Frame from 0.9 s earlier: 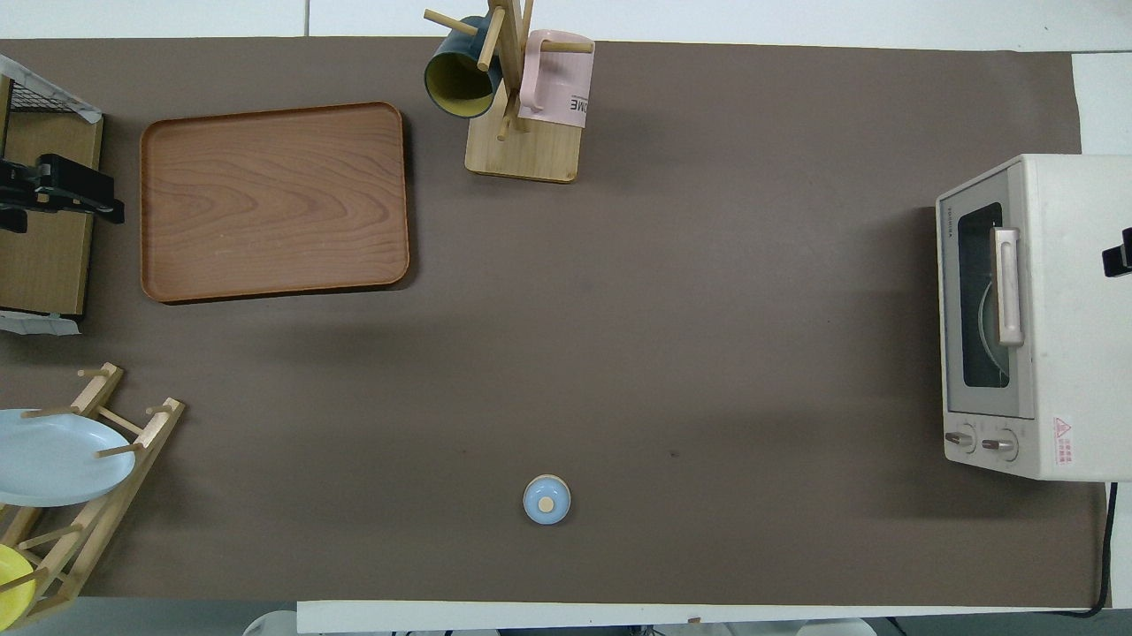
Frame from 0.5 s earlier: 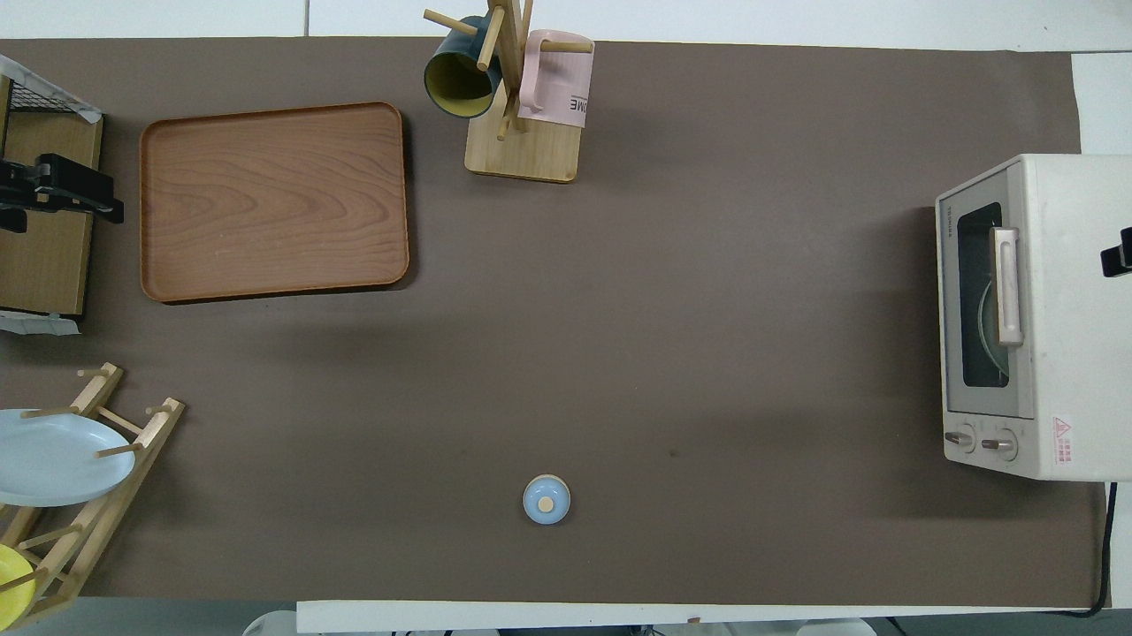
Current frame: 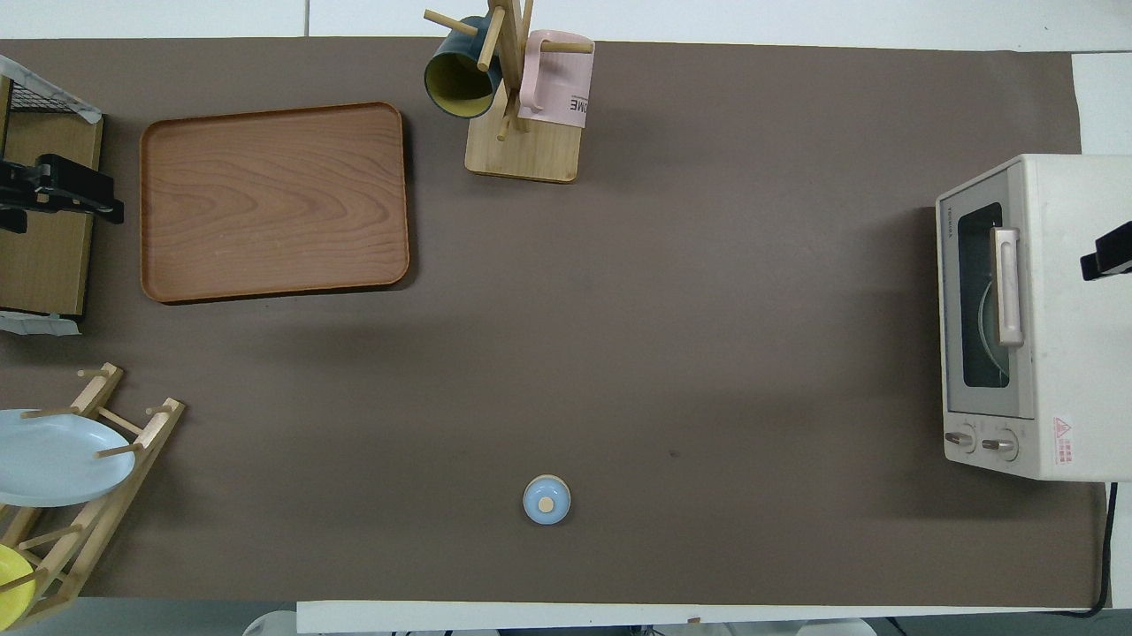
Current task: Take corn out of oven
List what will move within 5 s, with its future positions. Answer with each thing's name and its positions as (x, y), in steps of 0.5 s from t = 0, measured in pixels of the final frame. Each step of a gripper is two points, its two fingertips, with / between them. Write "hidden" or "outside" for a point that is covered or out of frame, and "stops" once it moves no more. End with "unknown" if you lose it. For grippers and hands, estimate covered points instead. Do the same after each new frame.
toaster oven door with glass window: (983, 291) (983, 291) (979, 291) (935, 293) (888, 304) stops
light green plate: (990, 325) (990, 325) (990, 325) hidden (990, 325) (990, 325) hidden (973, 325) hidden (715, 288) (573, 315)
yellow corn cob: hidden hidden hidden hidden (982, 330) (982, 330) hidden hidden hidden (729, 283) (588, 309)
robot's right gripper: outside/(1091, 269) (1025, 274)/(1025, 274) (1008, 285)/(1007, 285) (903, 272)/(902, 273) (817, 269)/(817, 269) (808, 251)/(786, 251) (909, 280)/(871, 281) (934, 305)/(898, 302) (908, 307)/(902, 307) (750, 270)/(748, 271) (510, 306)/(508, 305)

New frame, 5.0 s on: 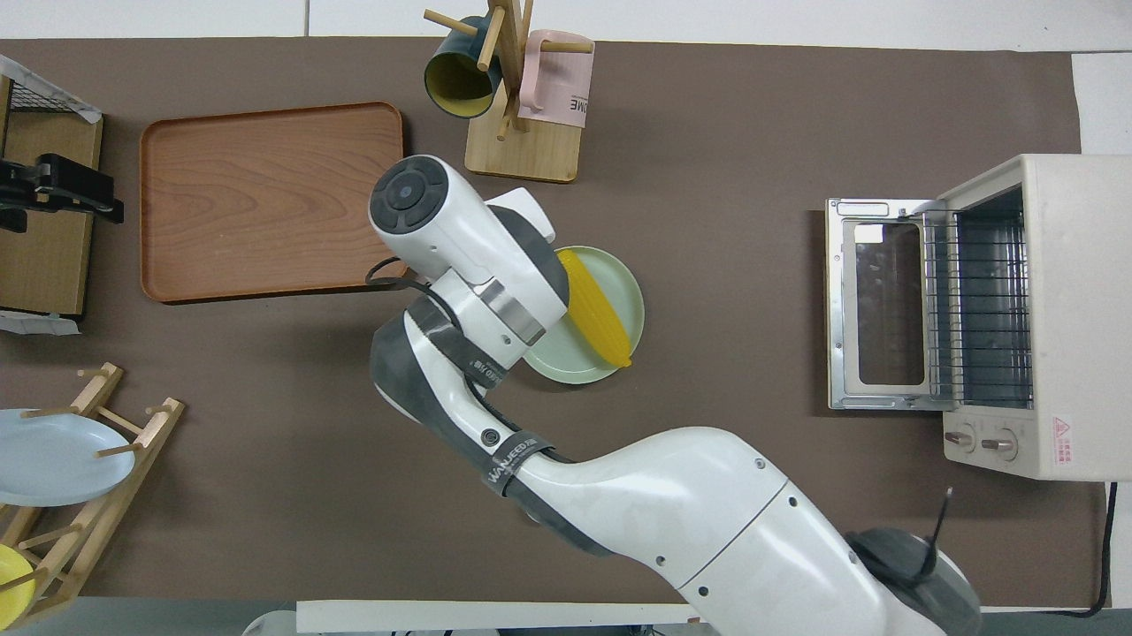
toaster oven door with glass window: (888, 304) (888, 304) (888, 304) (888, 304) (888, 304) (891, 304) (925, 296) (967, 292) (983, 291) stops
light green plate: (577, 314) (527, 329) stops
yellow corn cob: (592, 307) (525, 325) (525, 325) (525, 325) (525, 325) (529, 328) (524, 326) (381, 278) (298, 226) (287, 200) (288, 197)
robot's left gripper: (112, 211)/(20, 221) (114, 218)/(23, 227) (173, 251)/(89, 272) (424, 307)/(364, 350) (534, 318)/(481, 355) (543, 316)/(501, 342) (533, 322)/(500, 341) (401, 265)/(362, 280) (317, 223)/(279, 229) (302, 190)/(264, 194) (319, 191)/(258, 196)
robot's right gripper: (519, 303)/(517, 303) (478, 305)/(456, 298) (666, 243)/(597, 228) (780, 304)/(763, 302) (808, 312)/(807, 312) (822, 310)/(822, 310) (882, 300)/(882, 300) (1006, 297)/(1004, 298) (1054, 282)/(1011, 287) outside/(1085, 257) outside/(1080, 258)

